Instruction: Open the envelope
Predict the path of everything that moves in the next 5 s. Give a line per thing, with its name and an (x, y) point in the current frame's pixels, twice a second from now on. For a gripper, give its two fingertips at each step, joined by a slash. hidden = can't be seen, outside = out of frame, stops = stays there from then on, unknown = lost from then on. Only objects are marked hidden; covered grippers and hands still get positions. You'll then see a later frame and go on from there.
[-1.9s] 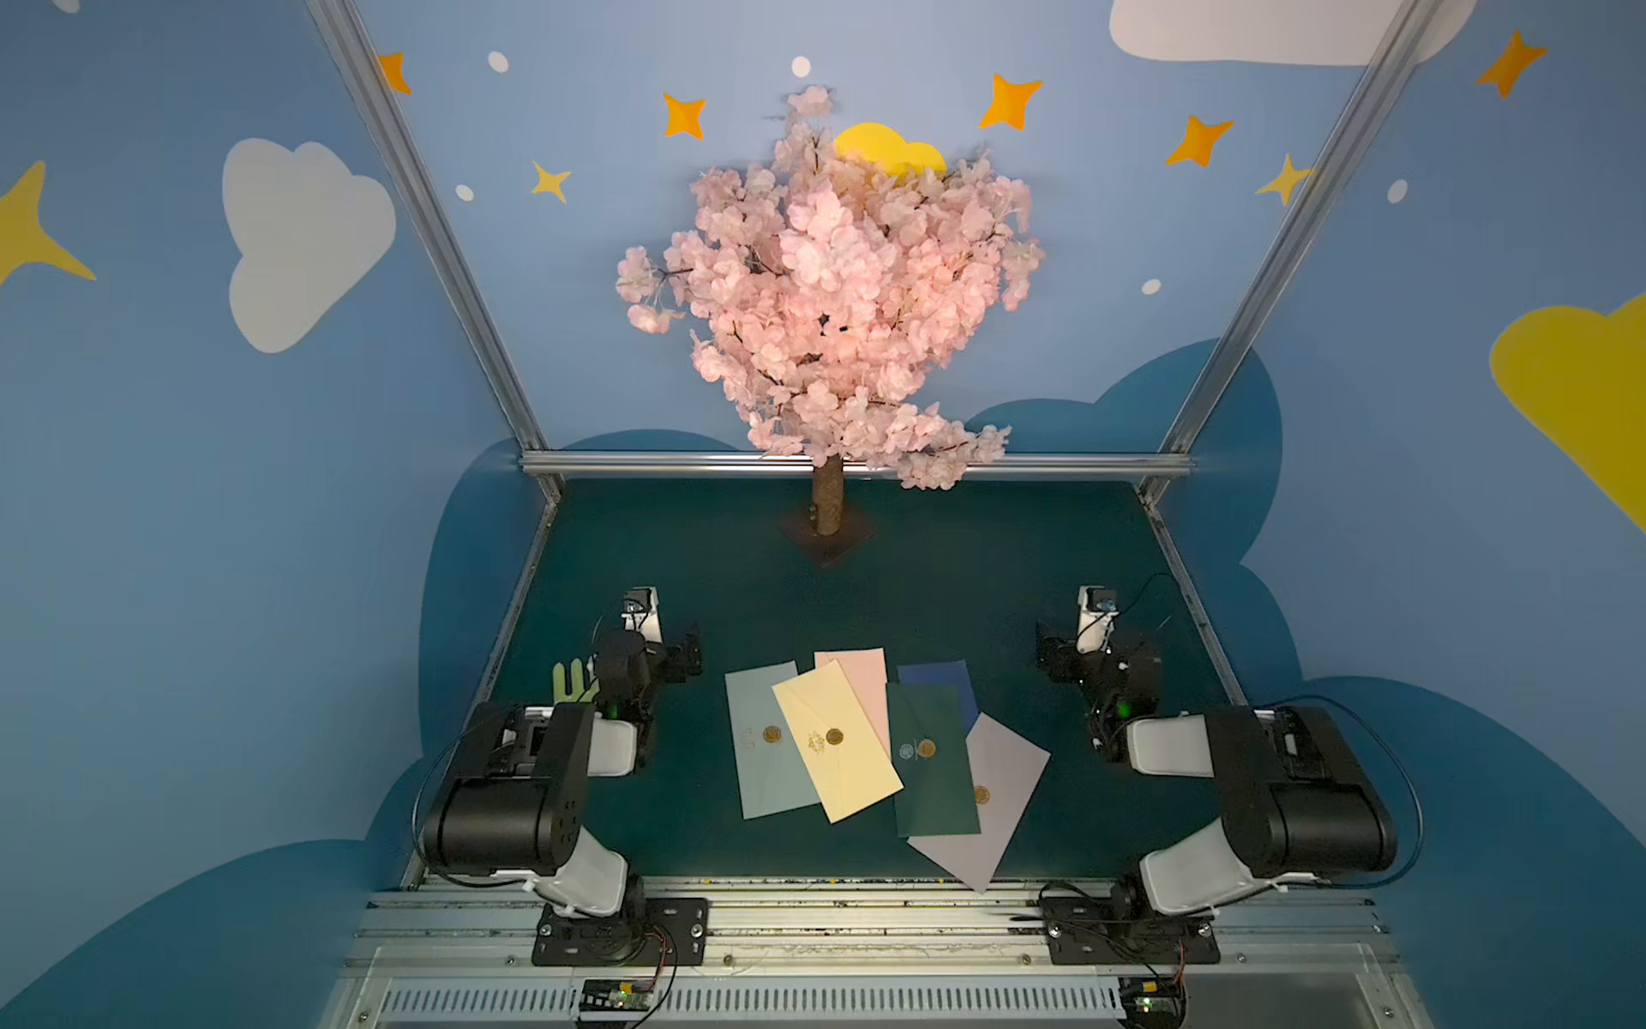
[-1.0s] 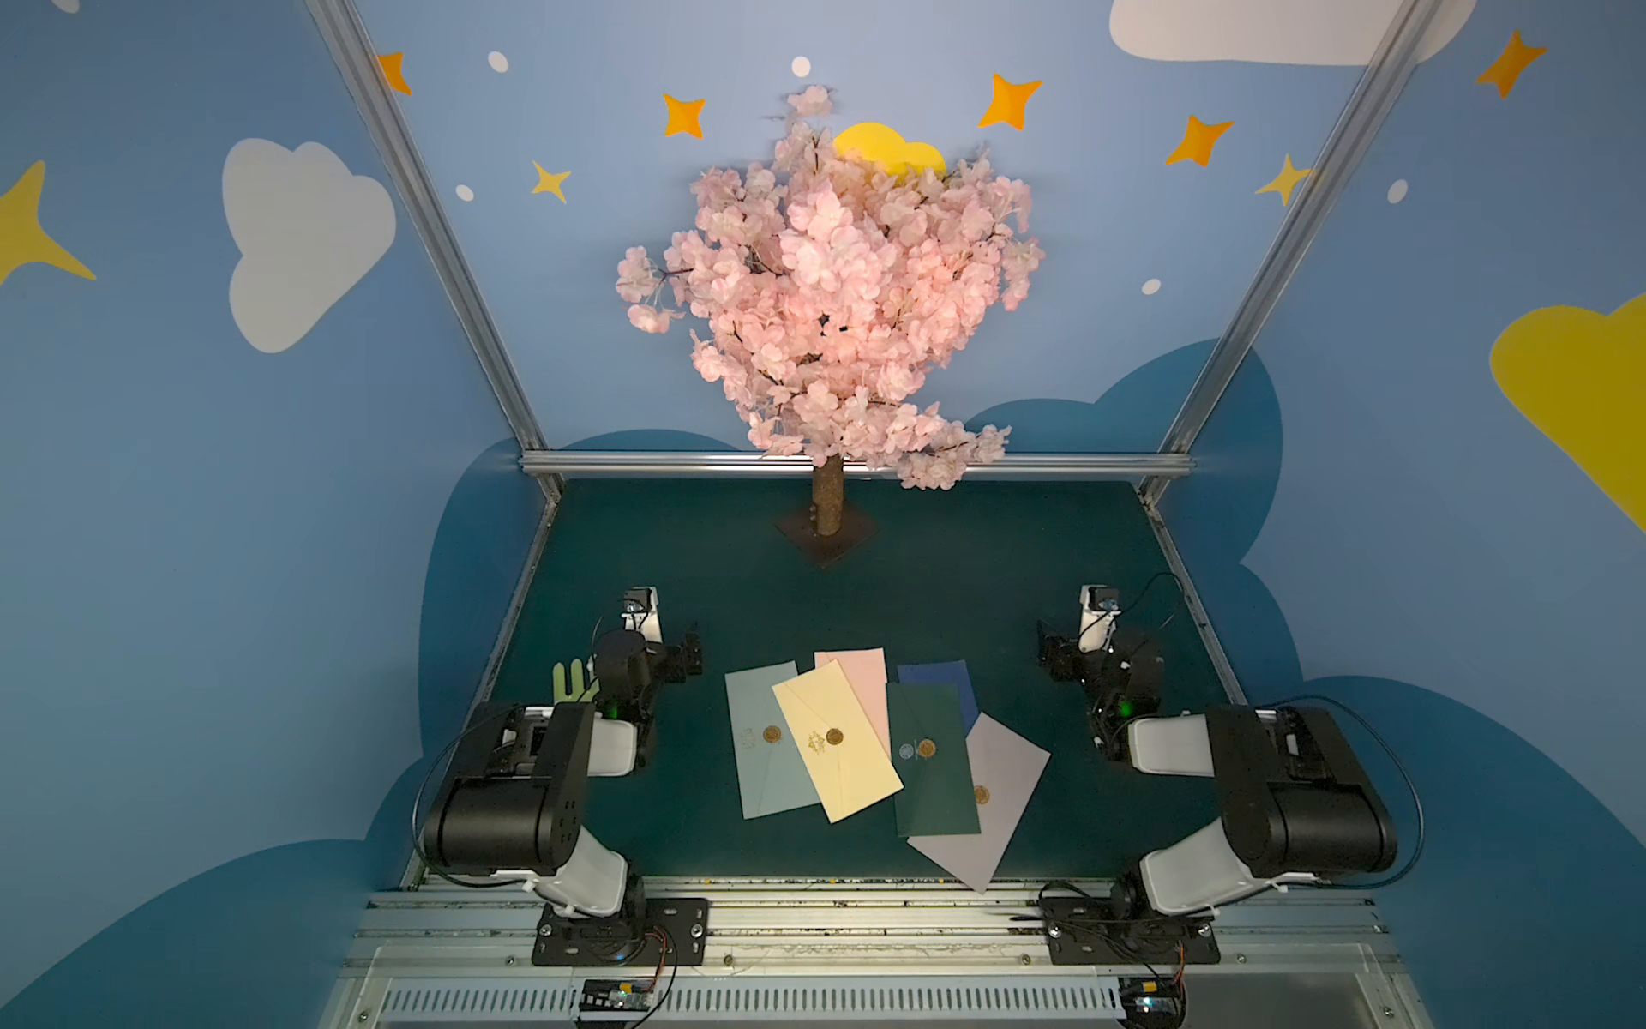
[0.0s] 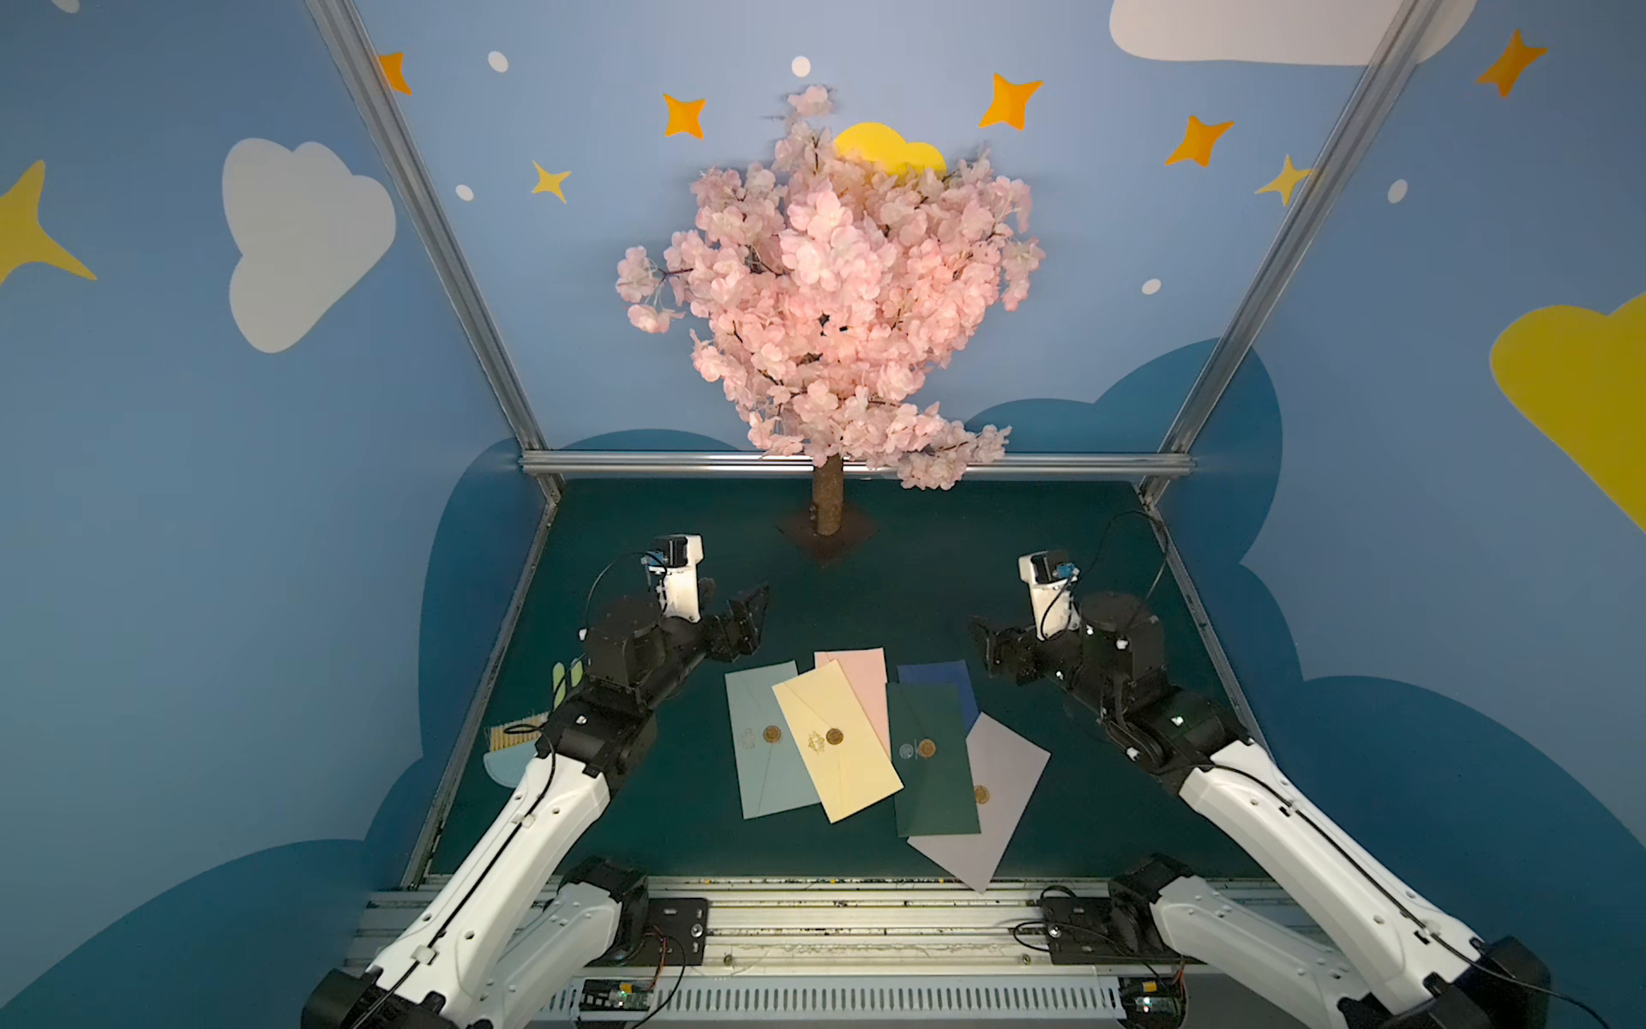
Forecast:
cream yellow envelope: (836, 741) (836, 741) (836, 741) (836, 741) (836, 741) (838, 741) (841, 741) (843, 739) (844, 737) (843, 724) (841, 705)
robot's left gripper: (717, 581)/(768, 587) (759, 700)/(791, 688) (771, 756)/(801, 737) (790, 749)/(820, 729) (809, 740)/(837, 721) (814, 741)/(841, 721) (814, 741)/(841, 721) (816, 740)/(843, 720) (817, 740)/(844, 720) (812, 736)/(840, 716) (788, 710)/(820, 697)
robot's right gripper: (974, 617)/(1027, 602) (909, 688)/(942, 683) (835, 652)/(858, 652) (826, 668)/(845, 669) (826, 660)/(845, 662) (827, 653)/(844, 656) (827, 660)/(844, 664) (831, 675)/(840, 678) (834, 701)/(835, 701) (827, 681)/(827, 681) (829, 661)/(830, 661)

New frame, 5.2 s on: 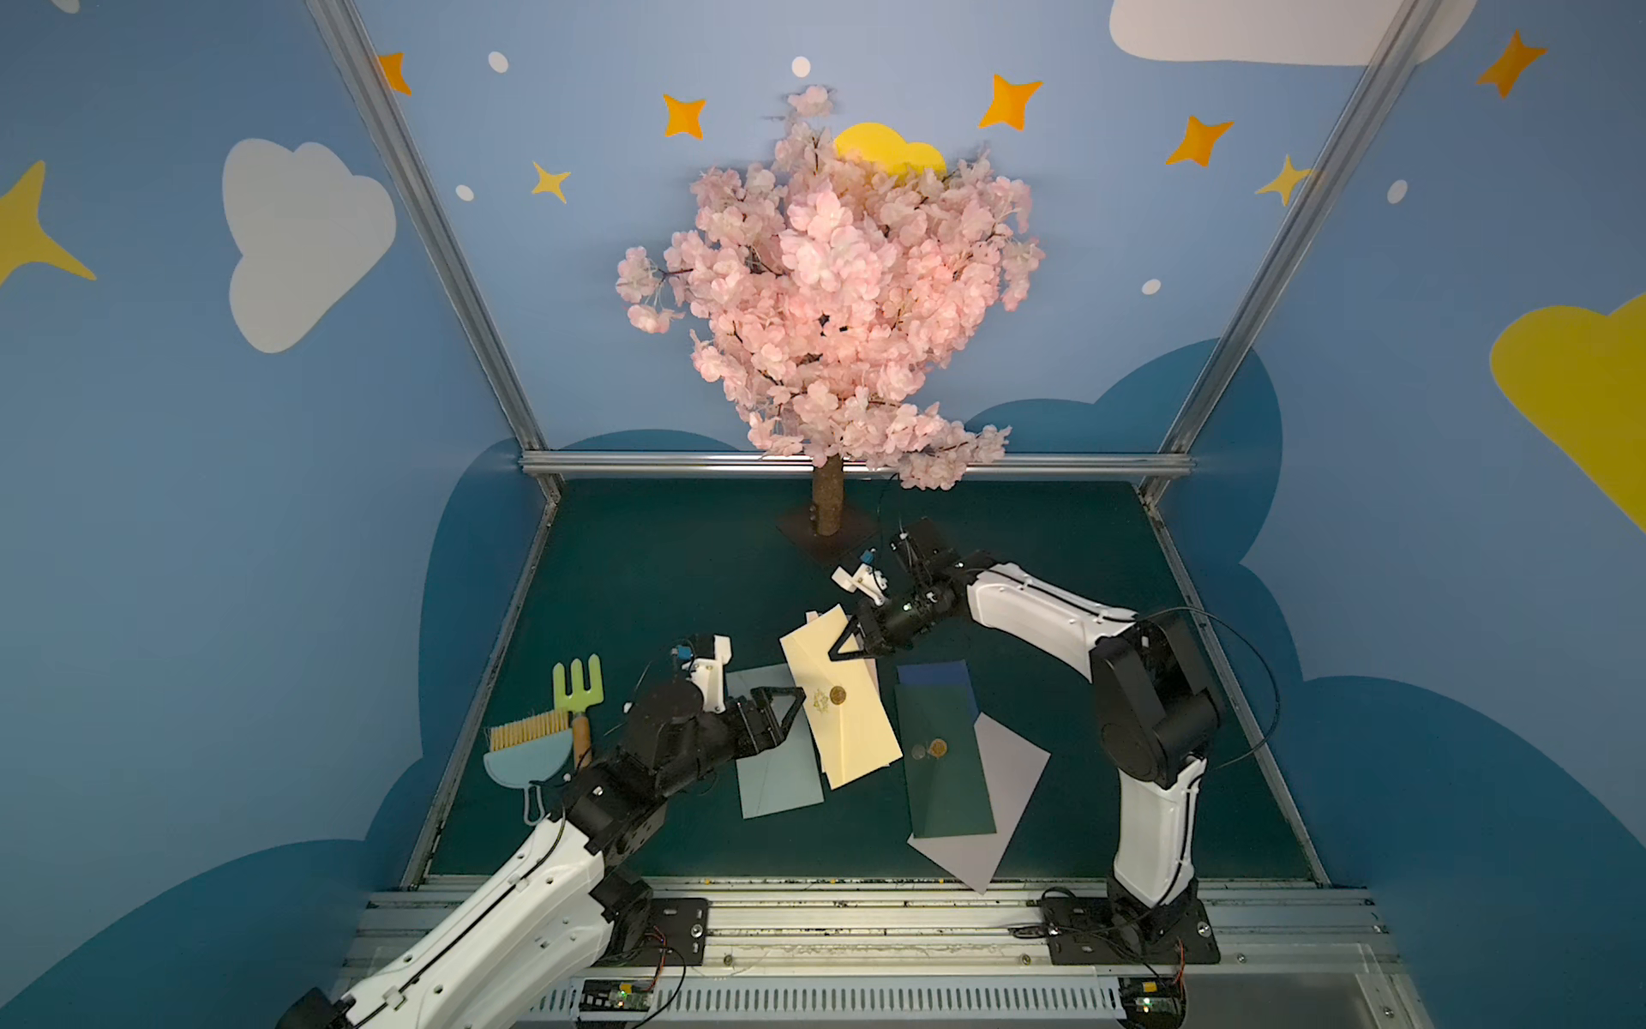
cream yellow envelope: (841, 697) (849, 738) (849, 756) (838, 764) (831, 790) (833, 792) (841, 794) (848, 796) (854, 797) (856, 785) (874, 725)
pink envelope: (854, 713) (862, 731) (862, 736) (859, 741) stops
robot's right gripper: (830, 657)/(830, 657) (830, 699)/(830, 699) (836, 713)/(836, 713) (828, 722)/(828, 722) (828, 745)/(828, 745) (830, 748)/(830, 748) (823, 725)/(823, 725) (847, 732)/(847, 732) (854, 755)/(854, 755) (855, 750)/(855, 751) (885, 660)/(885, 660)

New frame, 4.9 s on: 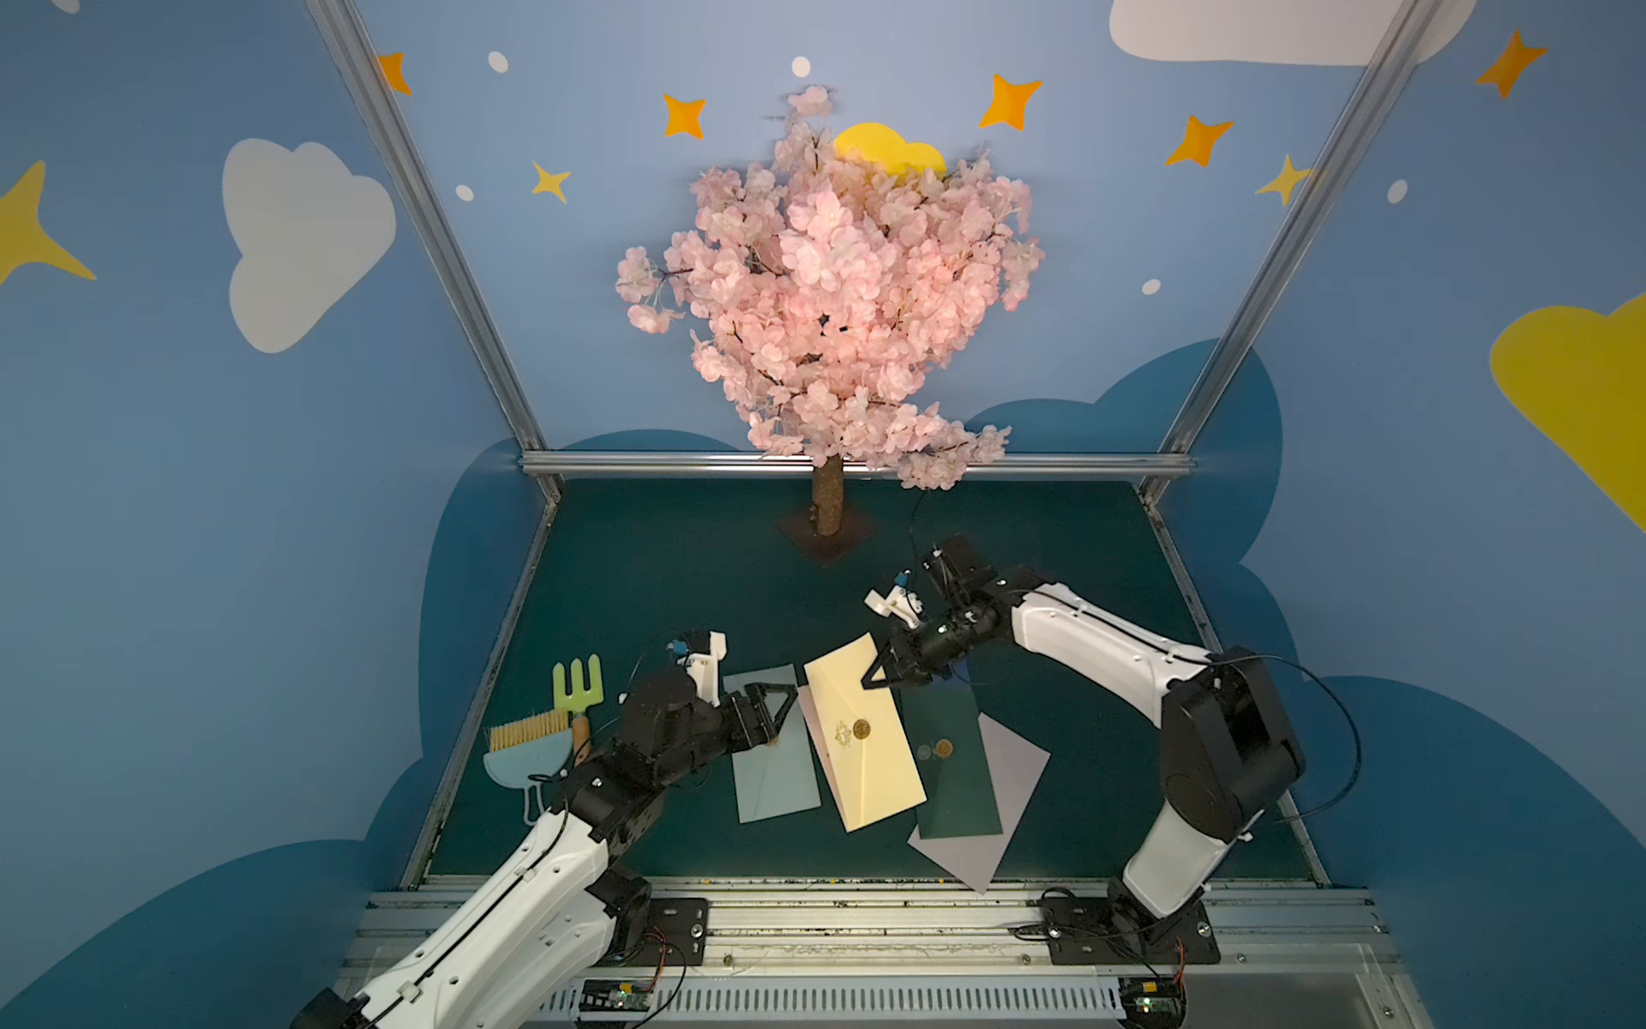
cream yellow envelope: (864, 733) (912, 691) (933, 676) (936, 679) (933, 682) (931, 684) (931, 684) (931, 682) (913, 692) (872, 692) (864, 688)
robot's left gripper: (759, 700)/(795, 690) (826, 717)/(838, 714) (868, 731)/(869, 731) (854, 736)/(855, 736) (849, 744)/(849, 744) (860, 737)/(861, 737) (863, 736)/(863, 736) (864, 729)/(864, 729) (812, 666)/(840, 667) (800, 698)/(838, 708) (831, 700)/(873, 717)
robot's right gripper: (865, 683)/(865, 683) (932, 632)/(932, 632) (949, 636)/(949, 636) (950, 636)/(950, 637) (948, 641)/(948, 641) (946, 642)/(946, 642) (946, 642)/(946, 642) (948, 638)/(948, 638) (925, 647)/(925, 647) (879, 645)/(879, 645) (856, 635)/(856, 635)

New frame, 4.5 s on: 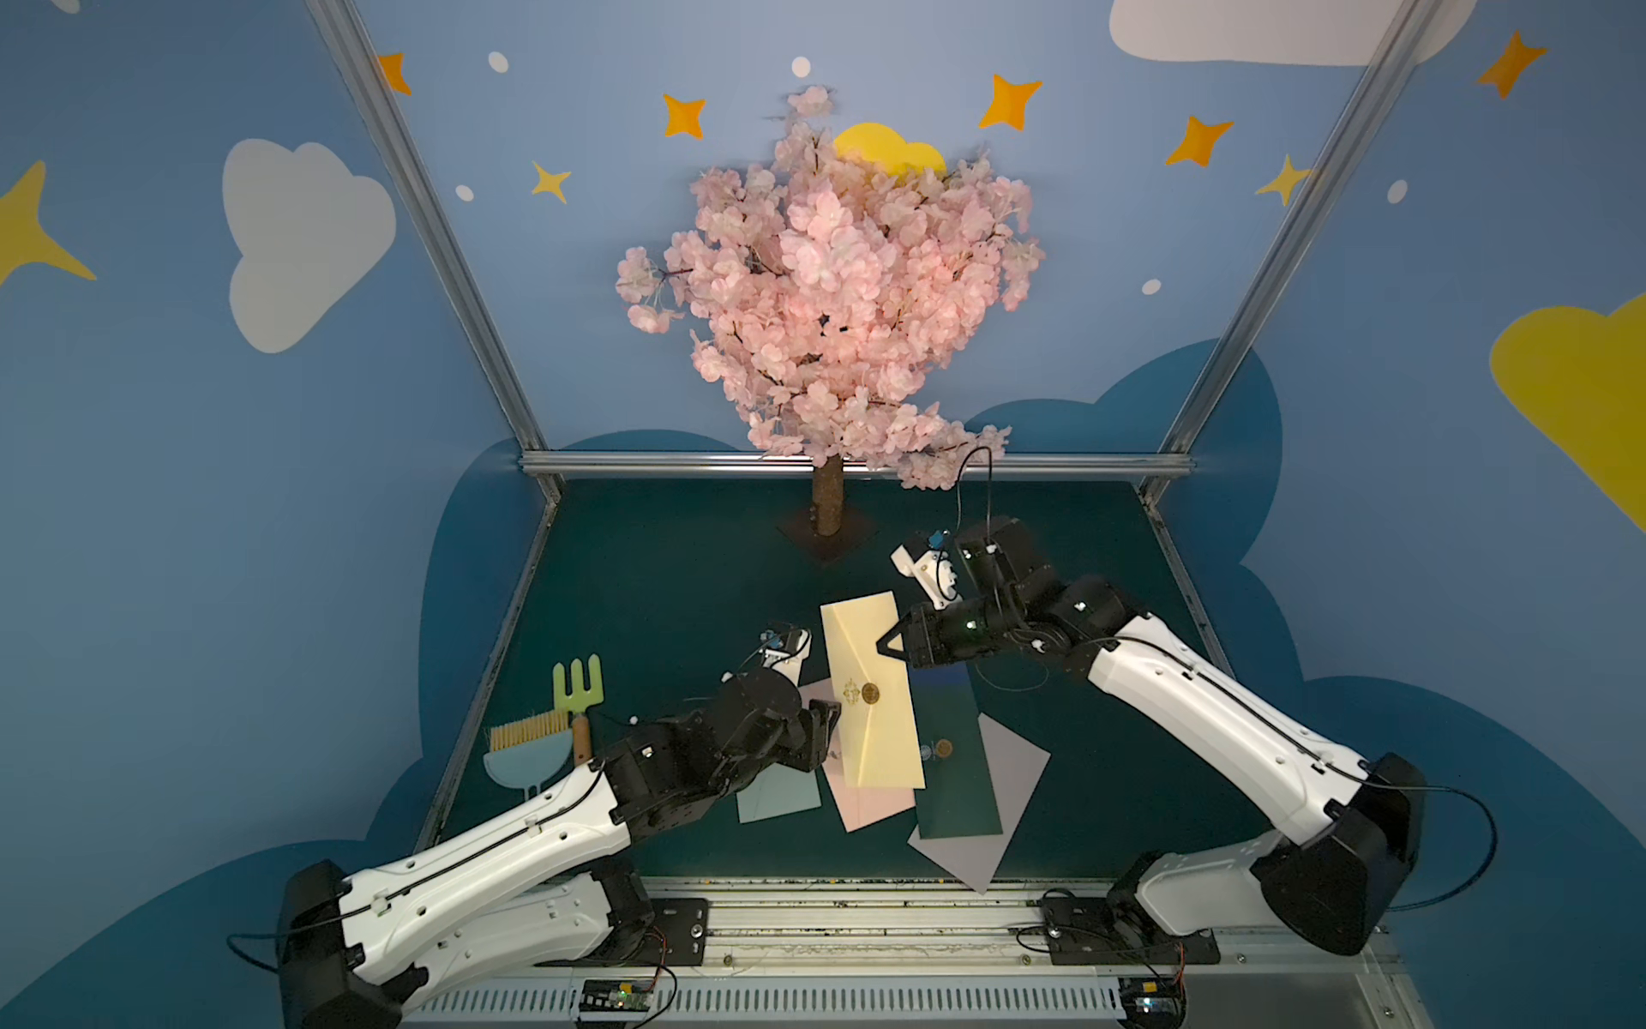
cream yellow envelope: (872, 692) (864, 688) (856, 684) (845, 683) (834, 683) (828, 679) (823, 677) (818, 674) (813, 671) stops
robot's left gripper: (800, 698)/(838, 708) (831, 700)/(873, 717) (816, 696)/(859, 710) (809, 697)/(851, 707) (783, 695)/(826, 701) (774, 698)/(817, 702) (767, 698)/(811, 702) (758, 698)/(802, 700) (751, 700)/(795, 702) stops
robot's right gripper: (879, 645)/(879, 645) (856, 635)/(856, 635) (857, 639)/(857, 639) (843, 636)/(843, 636) (838, 637)/(838, 637) (837, 637)/(838, 637) stops

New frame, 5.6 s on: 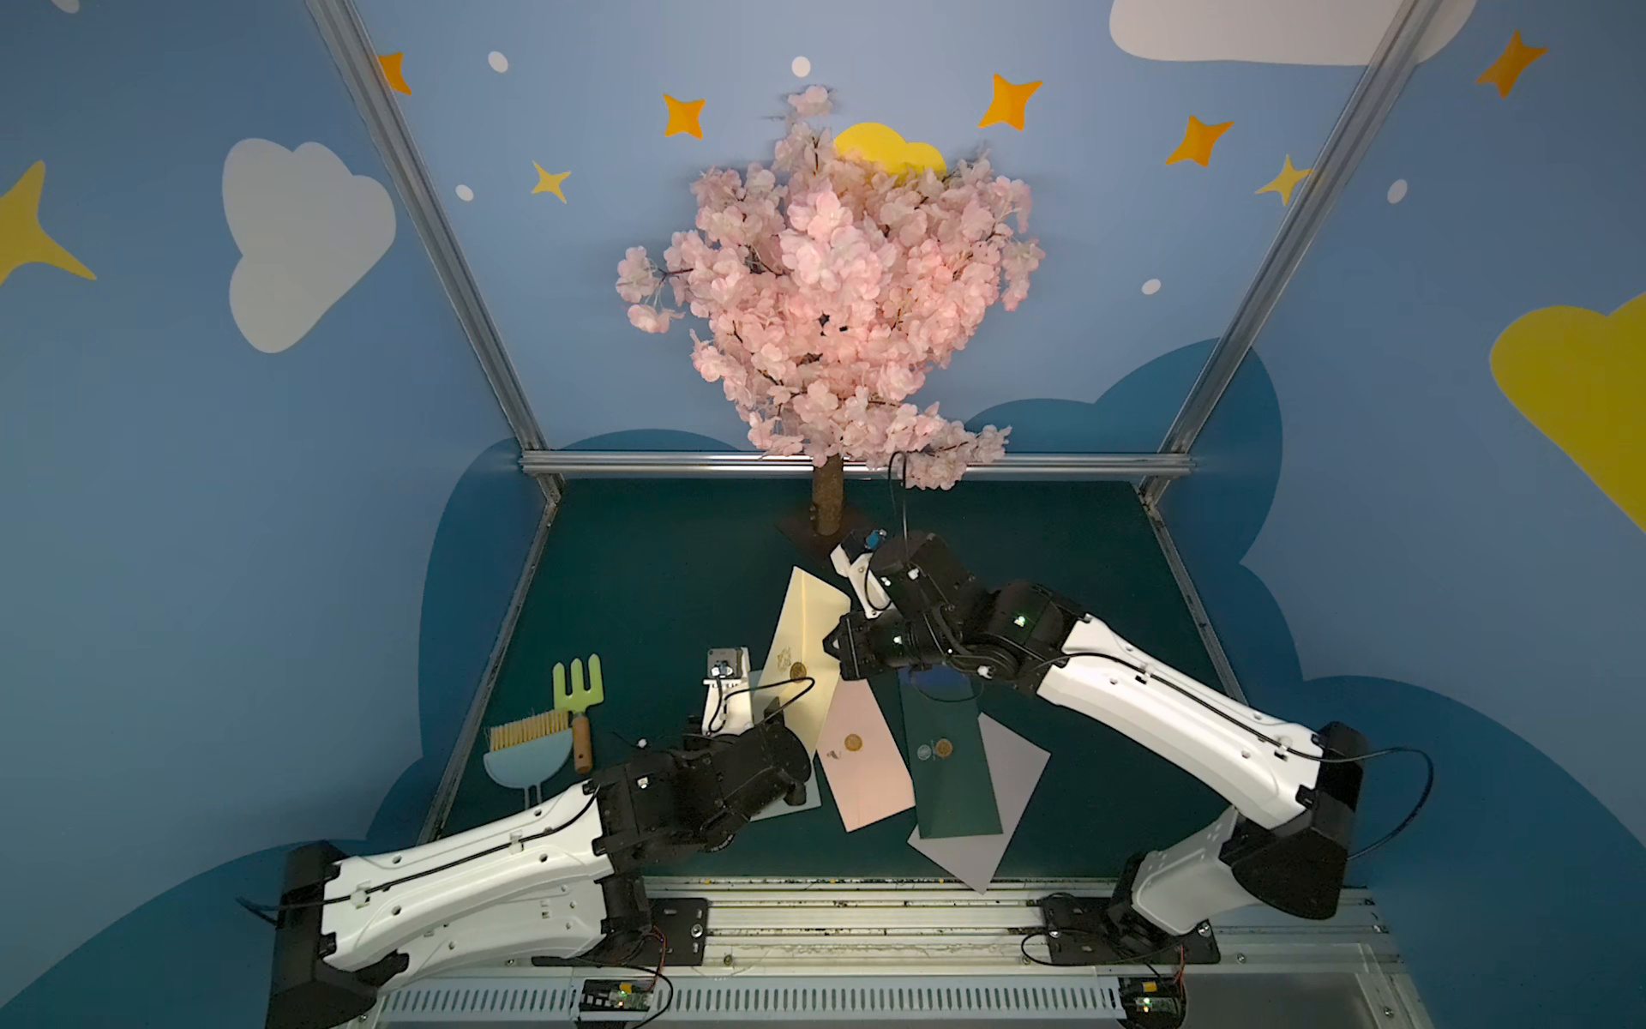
cream yellow envelope: (800, 666) (810, 671) (808, 656) (802, 666) (790, 665) (778, 664) (770, 666) (765, 666) (768, 668) (775, 671) (782, 674)
robot's left gripper: (728, 702)/(773, 701) (734, 706)/(783, 711) (755, 703)/(801, 717) (736, 687)/(785, 697) (712, 685)/(760, 691) (702, 682)/(751, 687) (689, 682)/(739, 686) (677, 681)/(728, 682) (663, 679)/(714, 678) (674, 681)/(725, 684) (716, 680)/(764, 694)
robot's right gripper: (824, 645)/(824, 645) (825, 648)/(825, 648) (822, 633)/(822, 633) (817, 644)/(817, 644) (810, 653)/(810, 653) (802, 664)/(802, 664) (797, 674)/(797, 674) (793, 683)/(793, 683) (798, 701)/(798, 701) (804, 704)/(804, 704) (799, 687)/(800, 687)

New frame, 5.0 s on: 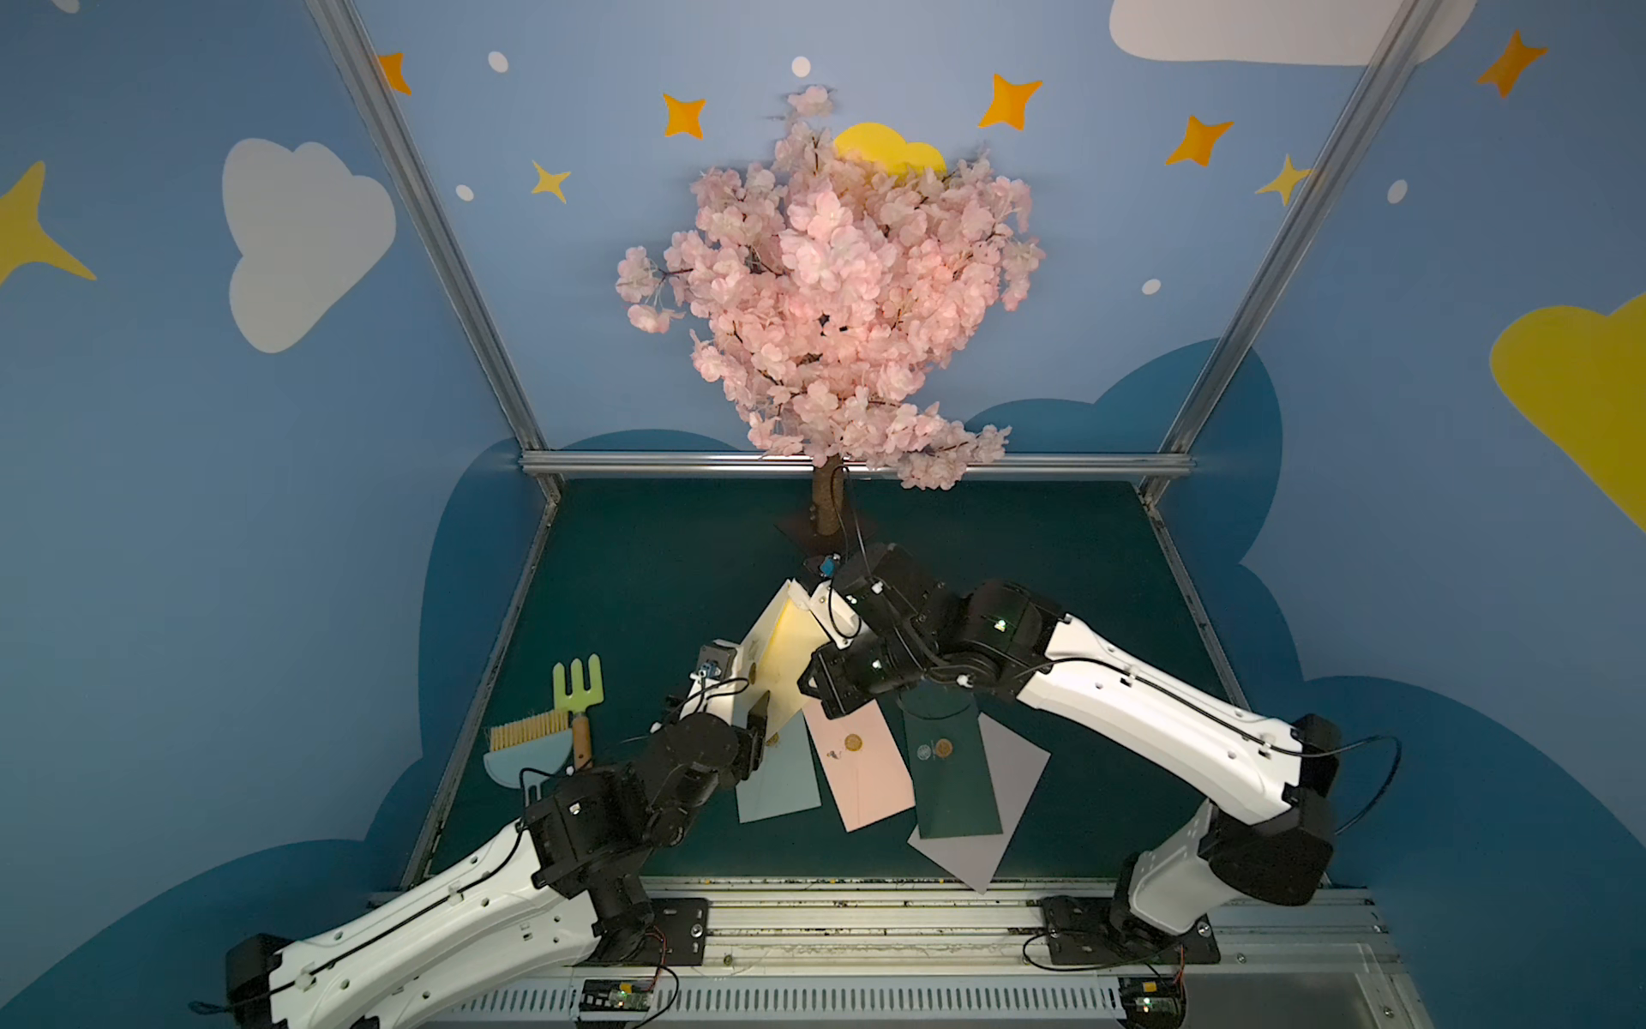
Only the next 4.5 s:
cream yellow envelope: (782, 674) (773, 688) (766, 720) (768, 746) (787, 734) (806, 723) (813, 717) (805, 697) (773, 667) (712, 640)
robot's left gripper: (716, 680)/(764, 694) (675, 668)/(728, 675) (646, 671)/(700, 672) (670, 667)/(724, 672) (659, 679)/(715, 686) (718, 685)/(758, 703) (758, 703)/(759, 703) (748, 701)/(749, 701) (754, 694)/(754, 694) (674, 664)/(674, 664)
robot's right gripper: (799, 687)/(800, 687) (797, 710)/(797, 710) (793, 749)/(793, 748) (770, 782)/(770, 782) (840, 721)/(840, 721) (864, 731)/(864, 731) (871, 739)/(871, 739) (861, 712)/(880, 698) (805, 642)/(834, 634) (836, 652)/(870, 643)

